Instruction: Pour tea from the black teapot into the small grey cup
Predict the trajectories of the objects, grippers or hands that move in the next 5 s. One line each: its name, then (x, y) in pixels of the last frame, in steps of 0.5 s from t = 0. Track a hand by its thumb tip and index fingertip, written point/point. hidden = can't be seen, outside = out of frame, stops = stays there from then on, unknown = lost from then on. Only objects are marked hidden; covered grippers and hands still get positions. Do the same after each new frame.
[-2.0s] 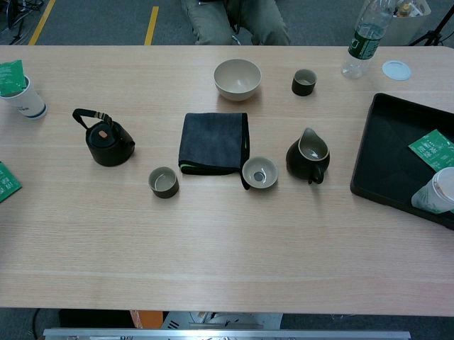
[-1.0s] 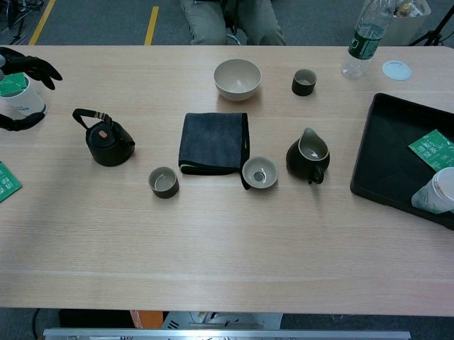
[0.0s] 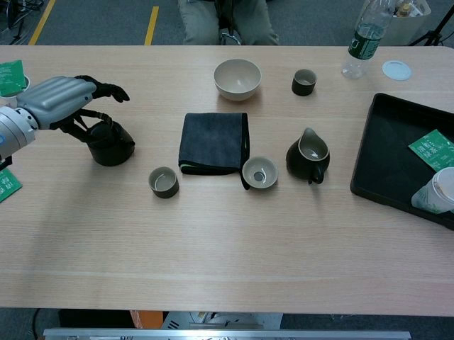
black teapot: (107, 140) (107, 140) (107, 140) (107, 140) (104, 144) (99, 152) (100, 155) (100, 155) (96, 152) (92, 137) (84, 131)
five-fingered robot hand: (98, 139)/(128, 99) (101, 141)/(121, 118) (99, 142)/(111, 126) (101, 143)/(106, 132) (105, 144)/(101, 134) (108, 145)/(98, 135) (111, 147)/(99, 138) (113, 149)/(98, 140) (113, 142)/(96, 137) (113, 118)/(92, 119) (103, 112)/(86, 107)

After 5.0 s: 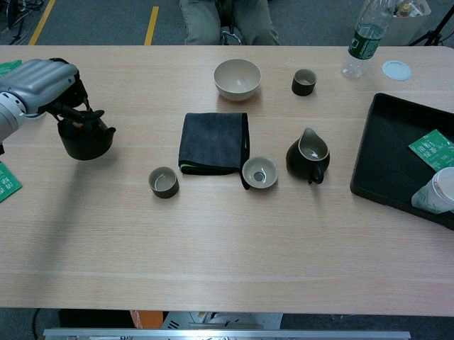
black teapot: (84, 131) (80, 126) (69, 117) (82, 123) (87, 129) (105, 138) (109, 137) (114, 141) (122, 147) (124, 147) (126, 148)
five-fingered robot hand: (103, 112)/(86, 107) (94, 89)/(78, 100) (86, 91)/(75, 97) (88, 86)/(78, 95) (95, 94)/(84, 103) (116, 108)/(103, 115) (130, 121)/(116, 125) (138, 128)/(123, 132) (146, 136)/(131, 138) (149, 139)/(135, 140) (152, 141)/(137, 141)

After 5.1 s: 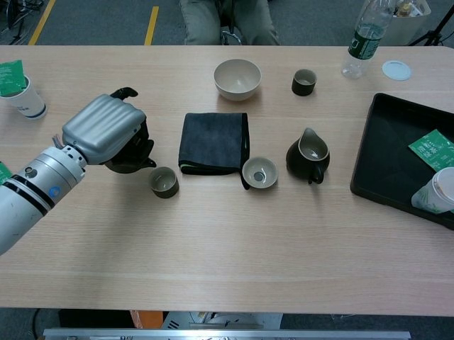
black teapot: (126, 148) (130, 150) (133, 150) (134, 149) (134, 149) (132, 147) (131, 142) (125, 131) (118, 129) (112, 137) (105, 139)
five-fingered robot hand: (152, 141)/(138, 142) (156, 145)/(141, 145) (159, 148)/(145, 146) (160, 147)/(146, 145) (160, 146)/(146, 144) (157, 141)/(143, 141) (153, 131)/(139, 132) (142, 113)/(129, 118) (127, 106)/(115, 113) (115, 111)/(104, 119) (110, 115)/(100, 121)

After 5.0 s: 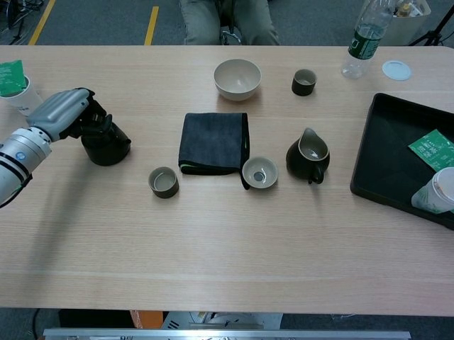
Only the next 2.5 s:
five-fingered robot hand: (110, 115)/(99, 121) (109, 109)/(103, 119) (102, 93)/(109, 101) (48, 90)/(63, 85) (2, 110)/(18, 102) outside

